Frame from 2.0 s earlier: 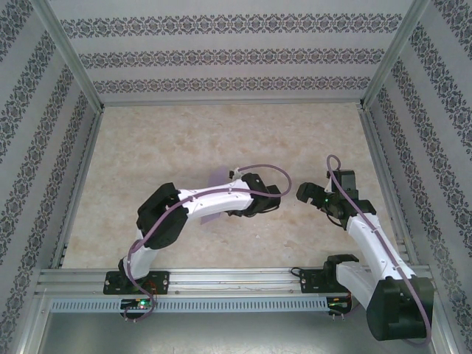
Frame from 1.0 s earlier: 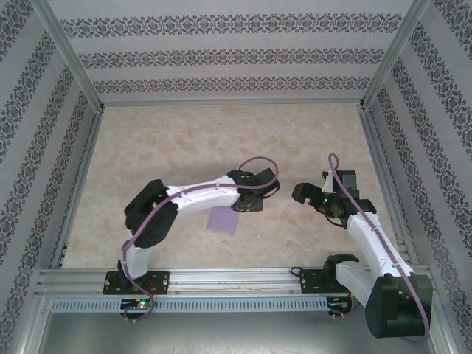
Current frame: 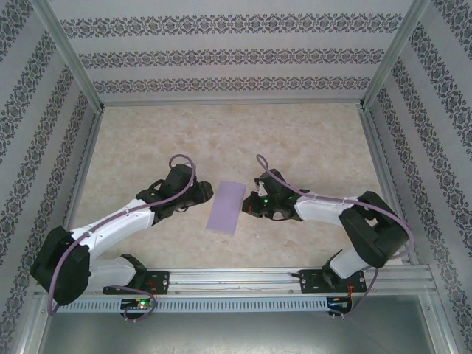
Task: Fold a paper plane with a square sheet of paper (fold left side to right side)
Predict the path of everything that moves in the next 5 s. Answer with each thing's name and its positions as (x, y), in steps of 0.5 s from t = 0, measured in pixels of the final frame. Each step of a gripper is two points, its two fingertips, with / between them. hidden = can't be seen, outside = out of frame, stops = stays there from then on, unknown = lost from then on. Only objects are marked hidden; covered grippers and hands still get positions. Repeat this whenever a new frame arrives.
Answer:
purple sheet of paper: (226, 207) (228, 207) (240, 209) stops
robot's left gripper: (201, 192)/(210, 190) (200, 195)/(209, 193) (212, 212)/(221, 210) (223, 214)/(229, 212) (225, 216)/(232, 214) (229, 213)/(235, 211) (231, 211)/(237, 208) (229, 211)/(237, 207) (233, 209)/(233, 209) stops
robot's right gripper: (243, 209)/(243, 209) (235, 209)/(235, 209) (247, 210)/(247, 210) (247, 211)/(247, 211) (247, 211)/(247, 211) (247, 212)/(247, 212) (247, 212)/(247, 212) (247, 212)/(247, 212) (245, 210)/(250, 210) (249, 216)/(260, 209) (241, 247)/(251, 229)

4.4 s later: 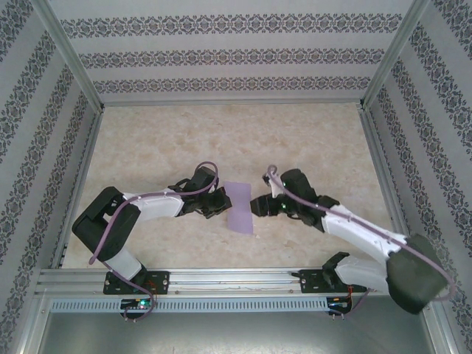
robot's left gripper: (230, 206)/(230, 206) (231, 207)/(231, 207) (232, 207)/(232, 207) (232, 208)/(232, 208) (225, 209)/(230, 206) (229, 191)/(232, 190) (235, 200)/(237, 200) stops
robot's right gripper: (250, 205)/(261, 201) (242, 246)/(251, 229) (231, 238)/(243, 218) (230, 228)/(238, 217) (239, 224)/(239, 224) (235, 228)/(235, 228) (235, 231)/(235, 231) (236, 228)/(236, 228) (241, 224)/(241, 224) stops

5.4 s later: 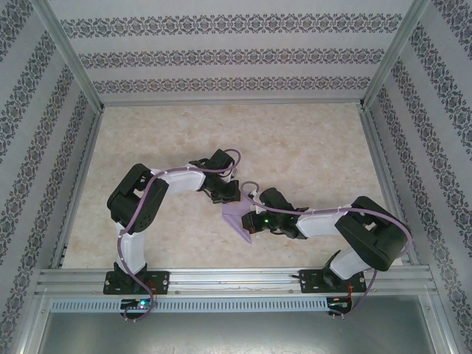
robot's left gripper: (237, 201)/(238, 201) (237, 201)/(239, 201) (233, 188)/(235, 188) (226, 214)/(228, 213) (236, 218)/(237, 217) stops
robot's right gripper: (242, 222)/(242, 222) (242, 222)/(242, 222) (242, 222)/(242, 222) (242, 222)/(242, 222) (242, 222)/(242, 222) (241, 222)/(242, 222) (240, 222)/(243, 222) (248, 206)/(254, 206) (245, 231)/(245, 231) (241, 234)/(241, 234) (242, 237)/(242, 237)

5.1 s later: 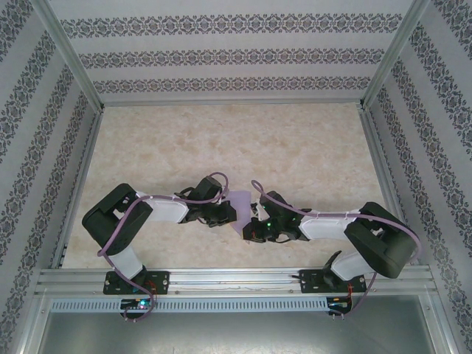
robot's left gripper: (235, 220)/(236, 220) (235, 220)/(236, 220) (232, 218)/(234, 218) (236, 218)/(238, 218) (243, 227)/(244, 227) (241, 228)/(242, 228) (232, 220)/(233, 219) (213, 207)/(215, 207) (236, 222)/(237, 222) (234, 225)/(235, 225) (234, 225)/(234, 225)

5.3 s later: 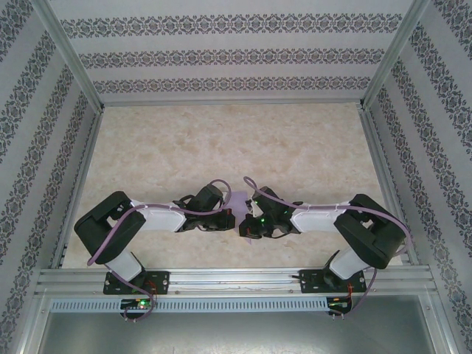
robot's left gripper: (234, 225)/(234, 224) (234, 224)/(234, 224) (235, 223)/(235, 223) (236, 216)/(241, 216) (209, 199)/(219, 197) (200, 198)/(211, 194) (210, 202)/(220, 197) (223, 198)/(230, 195) (228, 193)/(228, 193) (231, 191)/(231, 191) (231, 190)/(231, 190)
robot's right gripper: (239, 235)/(239, 235) (244, 239)/(244, 239) (260, 243)/(260, 243) (259, 219)/(267, 220) (248, 215)/(256, 215) (249, 214)/(249, 214) (250, 209)/(250, 209) (251, 208)/(251, 208) (256, 206)/(263, 206) (247, 225)/(260, 218) (241, 226)/(254, 218)

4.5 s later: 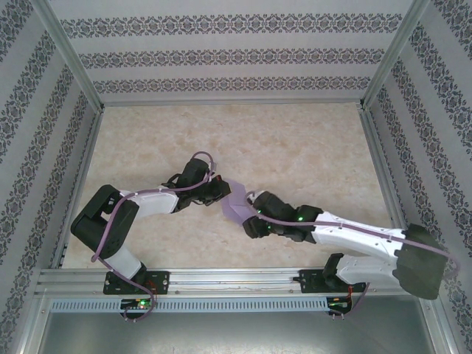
purple sheet of paper: (237, 204) (236, 204) (236, 205) (236, 205) (234, 208) (232, 211) (232, 212) stops
robot's left gripper: (231, 191)/(231, 191) (231, 190)/(231, 190) (230, 191)/(230, 191) (228, 192)/(231, 191) (203, 184)/(210, 180) (200, 194)/(206, 190) (212, 210)/(220, 206) (223, 217)/(232, 213) (228, 212)/(237, 208) stops
robot's right gripper: (248, 224)/(260, 218) (241, 226)/(254, 218) (241, 224)/(250, 218) (244, 221)/(246, 220) (246, 223)/(246, 223) (244, 225)/(244, 225) (242, 228)/(242, 228) (242, 228)/(242, 228) (242, 229)/(242, 229) (241, 230)/(242, 230) (241, 221)/(247, 221)

